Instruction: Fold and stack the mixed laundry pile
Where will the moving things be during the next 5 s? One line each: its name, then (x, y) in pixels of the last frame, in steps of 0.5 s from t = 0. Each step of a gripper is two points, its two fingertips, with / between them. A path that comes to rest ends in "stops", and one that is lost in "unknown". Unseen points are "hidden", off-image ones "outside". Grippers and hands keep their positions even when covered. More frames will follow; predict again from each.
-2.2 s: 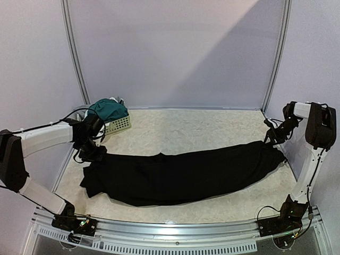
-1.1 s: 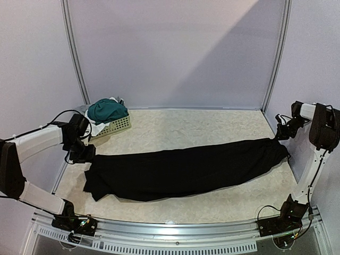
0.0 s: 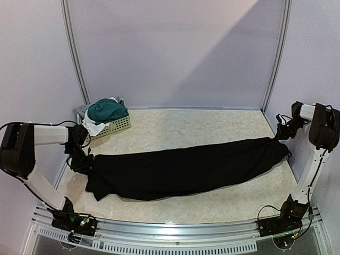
robot's left gripper: (89, 174)/(91, 174) (85, 161)/(85, 161) (85, 146)/(85, 146) (83, 146)/(90, 146) (78, 170)/(87, 167) (87, 183)/(90, 182) (85, 171)/(85, 171) (83, 173)/(84, 173) (84, 179)/(84, 179) stops

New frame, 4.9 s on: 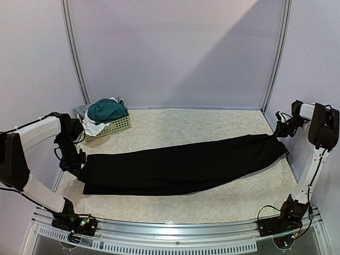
black pants: (184, 167) (184, 167) (184, 167) (184, 167) (184, 167) (184, 167) (184, 167) (183, 167) (183, 166) (187, 165) (194, 165)
robot's left gripper: (81, 178)/(81, 178) (86, 180)/(86, 180) (82, 174)/(90, 173) (84, 171)/(95, 168) (86, 176)/(95, 171) (84, 173)/(93, 169) (85, 173)/(94, 168) (90, 171)/(91, 171) (92, 160)/(92, 160) (114, 146)/(114, 146) (141, 139)/(141, 139)
robot's right gripper: (274, 135)/(274, 136) (272, 135)/(277, 136) (276, 126)/(283, 127) (270, 135)/(277, 135) (270, 134)/(276, 134) (269, 134)/(276, 134) (268, 133)/(274, 133) (267, 131)/(273, 130) (262, 130)/(268, 130) stops

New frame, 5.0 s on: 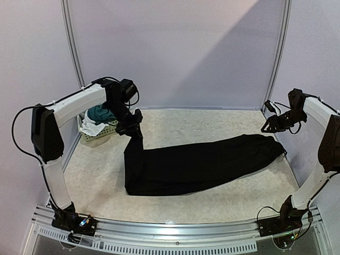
black pants: (194, 165) (199, 164) (202, 164) (205, 164) (207, 164) (209, 164) stops
robot's left gripper: (142, 139)/(142, 139) (161, 136)/(161, 136) (174, 136)/(174, 136) (186, 132)/(186, 132) (195, 137)/(195, 137) (200, 143)/(200, 143) (207, 147)/(208, 146) (183, 126)/(202, 120) (131, 135)/(148, 136) (142, 144)/(155, 143) (147, 150)/(159, 147)
robot's right gripper: (262, 131)/(267, 130) (262, 131)/(267, 130) (262, 131)/(267, 130) (261, 130)/(267, 130) (261, 130)/(267, 130) (261, 131)/(267, 130) (261, 131)/(267, 130) (256, 132)/(261, 131) (210, 144)/(212, 138) (192, 159)/(196, 155) (194, 160)/(195, 158)

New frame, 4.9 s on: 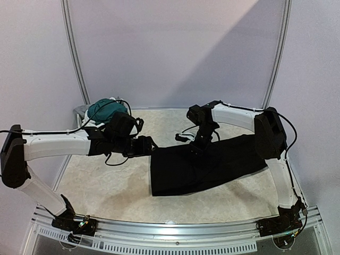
robot's left gripper: (145, 151)/(158, 148) (169, 156)/(180, 153) (187, 166)/(197, 164) (205, 164)/(214, 161) (218, 178)/(227, 179) (177, 156)/(188, 155) (177, 159)/(187, 158) (176, 162)/(186, 161) (174, 164)/(185, 163) (172, 167)/(183, 167) (167, 169)/(178, 169)
robot's right gripper: (193, 160)/(195, 158) (204, 160)/(205, 158) (229, 154)/(231, 151) (250, 146)/(254, 145) (249, 144)/(253, 142) (227, 136)/(231, 135) (216, 151)/(221, 151) (212, 150)/(216, 149) (211, 151)/(211, 151) (211, 143)/(211, 143) (212, 140)/(215, 139)

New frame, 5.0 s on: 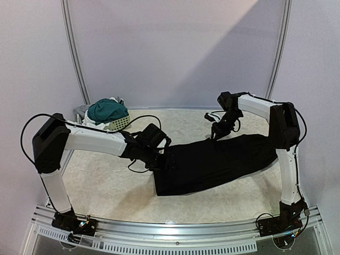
black pants: (212, 163) (212, 163) (212, 163) (212, 162) (205, 160) (190, 162) (185, 162) (184, 163) (184, 163) (186, 165) (193, 169)
robot's left gripper: (166, 168)/(178, 168) (146, 168)/(161, 169) (150, 175)/(163, 173) (158, 172)/(166, 170) (156, 177)/(156, 177) (146, 188)/(147, 188) (134, 180)/(146, 180) (176, 168)/(190, 177) (195, 171)/(206, 179) (202, 175)/(205, 178) (216, 176)/(216, 176)
robot's right gripper: (212, 140)/(216, 139) (247, 130)/(255, 129) (259, 145)/(266, 143) (258, 147)/(265, 145) (250, 140)/(256, 137) (218, 133)/(224, 128) (206, 125)/(213, 117) (232, 119)/(245, 116) (235, 133)/(246, 135) (231, 134)/(237, 136) (222, 127)/(225, 129)

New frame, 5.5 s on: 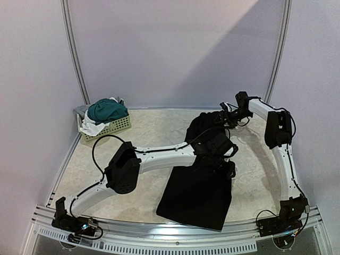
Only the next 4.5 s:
black pants: (201, 174) (201, 174) (201, 174) (201, 174) (201, 174) (201, 174) (201, 174) (203, 167) (206, 158) (208, 147)
robot's left gripper: (228, 173)/(234, 175) (201, 149)/(208, 162) (161, 203)/(158, 215) (164, 207)/(160, 217) (166, 211)/(166, 212) (167, 213)/(166, 213) (167, 213)/(166, 213) (169, 209)/(169, 209) (179, 179)/(179, 179) (182, 143)/(182, 143)
robot's right gripper: (215, 123)/(222, 127) (254, 119)/(266, 121) (238, 182)/(237, 167) (229, 203)/(225, 188) (223, 229)/(212, 216) (219, 232)/(208, 220) (219, 231)/(212, 222) (219, 216)/(219, 215) (228, 181)/(227, 181) (233, 153)/(233, 152)

